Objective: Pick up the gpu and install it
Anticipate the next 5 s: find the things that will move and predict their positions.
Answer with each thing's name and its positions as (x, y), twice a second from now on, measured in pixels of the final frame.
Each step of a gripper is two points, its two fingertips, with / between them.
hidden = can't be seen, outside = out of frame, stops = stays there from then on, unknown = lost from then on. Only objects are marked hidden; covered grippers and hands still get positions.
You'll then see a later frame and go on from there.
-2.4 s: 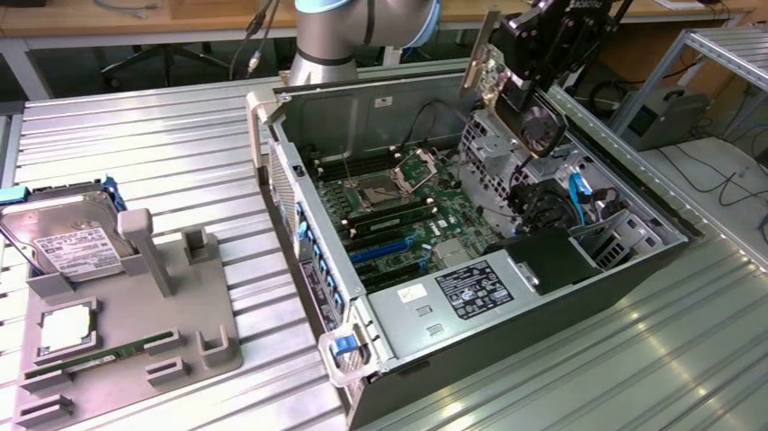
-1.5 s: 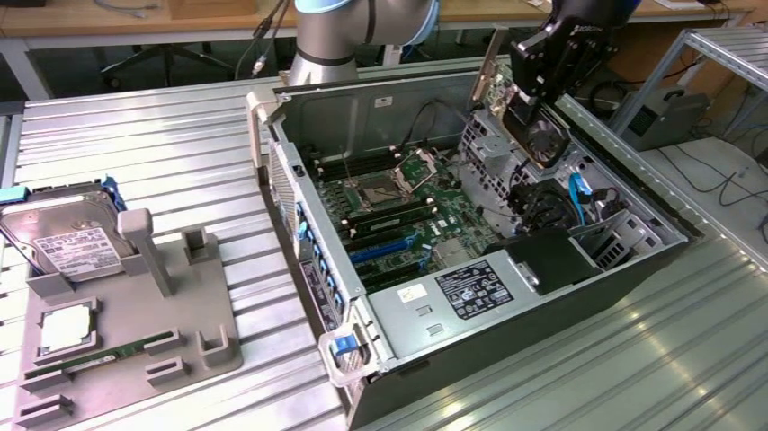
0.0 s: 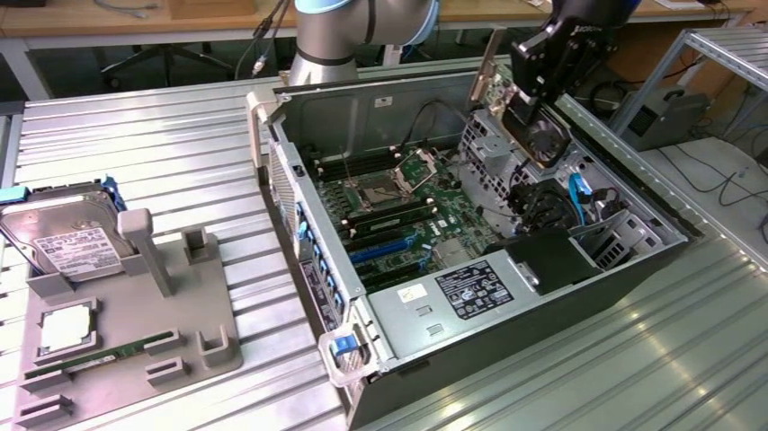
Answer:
graphics card with metal bracket: (524, 110) (522, 110) (519, 111) (517, 111) (514, 111) (513, 111) (512, 111) stops

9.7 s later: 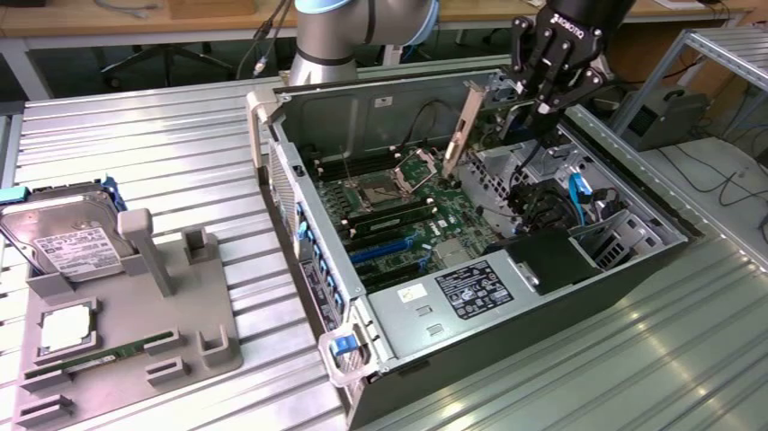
graphics card with metal bracket: (503, 125) (491, 125) (479, 126) (468, 127) (458, 128) (452, 128) (451, 128) (451, 130) (450, 134) (448, 139) (448, 140)
gripper: (519, 115)/(529, 124) (510, 116)/(519, 125) (497, 117)/(507, 127) (487, 118)/(496, 127) (480, 118)/(489, 127) (473, 118)/(482, 127) (473, 118)/(482, 127) (473, 118)/(482, 128) (470, 124)/(479, 133) stops

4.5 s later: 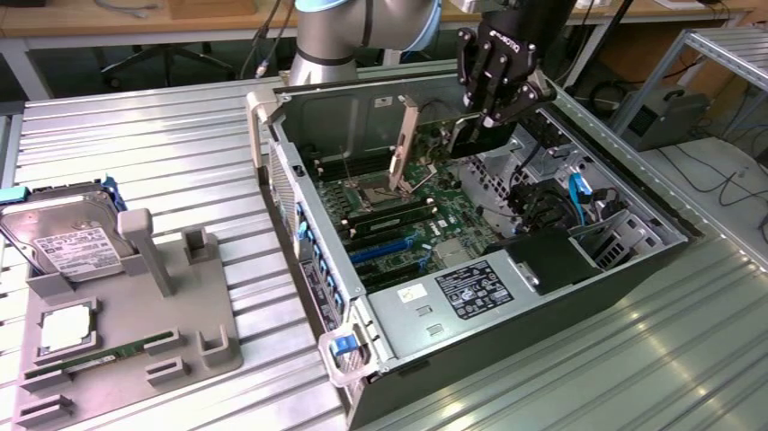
graphics card with metal bracket: (448, 139) (448, 140) (448, 141) (447, 141) (447, 142) (446, 143) (445, 144) (444, 146) (442, 148) (441, 150) (437, 152)
gripper: (469, 128)/(477, 137) (469, 128)/(477, 137) (468, 129)/(477, 138) (468, 130)/(476, 140) (467, 131)/(476, 140) (467, 131)/(475, 140) (466, 132)/(475, 141) (465, 136)/(473, 145) (463, 139)/(472, 148) stops

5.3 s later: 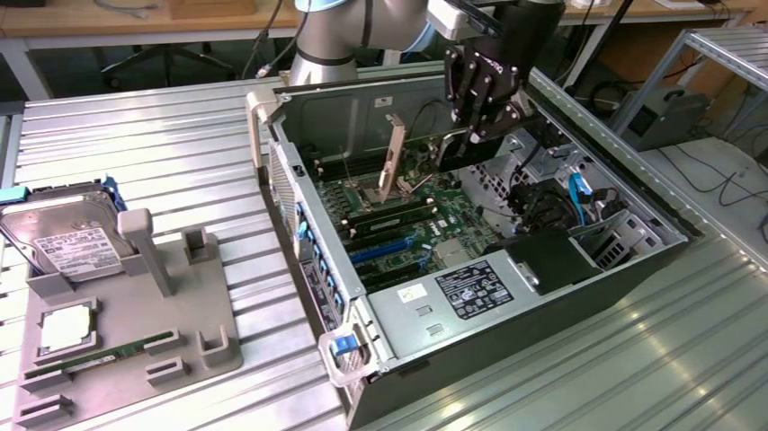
graphics card with metal bracket: (434, 153) (432, 155) (431, 156) (430, 158) (429, 160) (429, 162) (428, 165) (426, 167) stops
gripper: (456, 143)/(464, 152) (454, 144)/(462, 153) (452, 146)/(460, 156) (451, 147)/(459, 157) (451, 148)/(459, 157) (450, 150)/(458, 160) (449, 153)/(457, 162) (448, 156)/(456, 165) stops

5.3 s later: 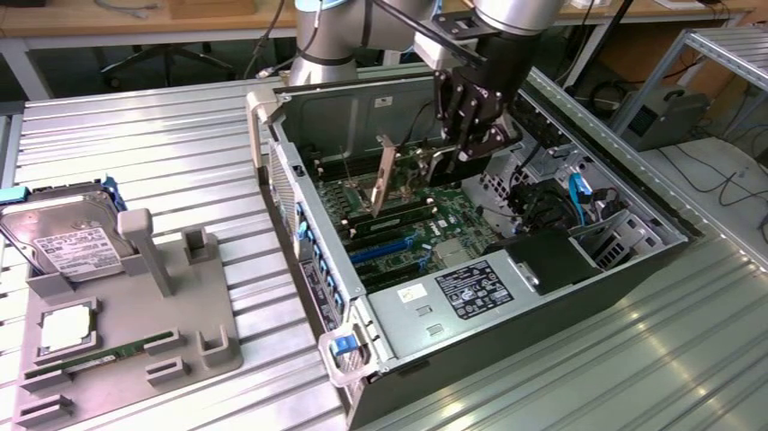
gripper: (447, 159)/(454, 168) (446, 160)/(454, 169) (446, 161)/(454, 170) (445, 163)/(453, 172) (445, 165)/(452, 174) (444, 165)/(452, 174) (444, 165)/(452, 174) (444, 166)/(451, 176) (443, 167)/(451, 177) (442, 170)/(449, 180) (440, 174)/(447, 183)

